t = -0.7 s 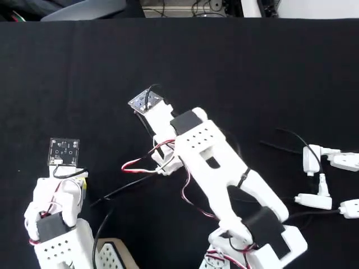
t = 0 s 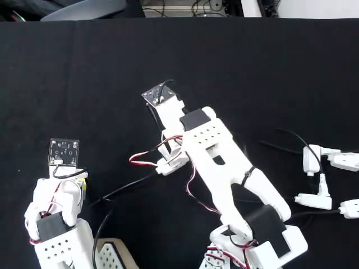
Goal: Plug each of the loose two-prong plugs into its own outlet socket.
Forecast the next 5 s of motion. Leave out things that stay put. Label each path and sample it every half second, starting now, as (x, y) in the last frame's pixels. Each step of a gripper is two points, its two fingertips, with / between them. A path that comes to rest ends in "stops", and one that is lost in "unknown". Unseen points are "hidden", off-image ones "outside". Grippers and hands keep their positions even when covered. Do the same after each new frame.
white outlet socket with black cord: (172, 162) (172, 162) (172, 162) (172, 162) (171, 163) (170, 166) (184, 165) (255, 159) (289, 168) (294, 172) (294, 172)
right gripper: (179, 146)/(190, 140) (182, 147)/(193, 142) (184, 148)/(196, 143) (183, 148)/(194, 143) (182, 149)/(193, 143) (180, 153)/(192, 147) (195, 152)/(207, 147) (269, 150)/(281, 147) (304, 159)/(317, 159) (308, 147)/(328, 149) (280, 154)/(299, 155)

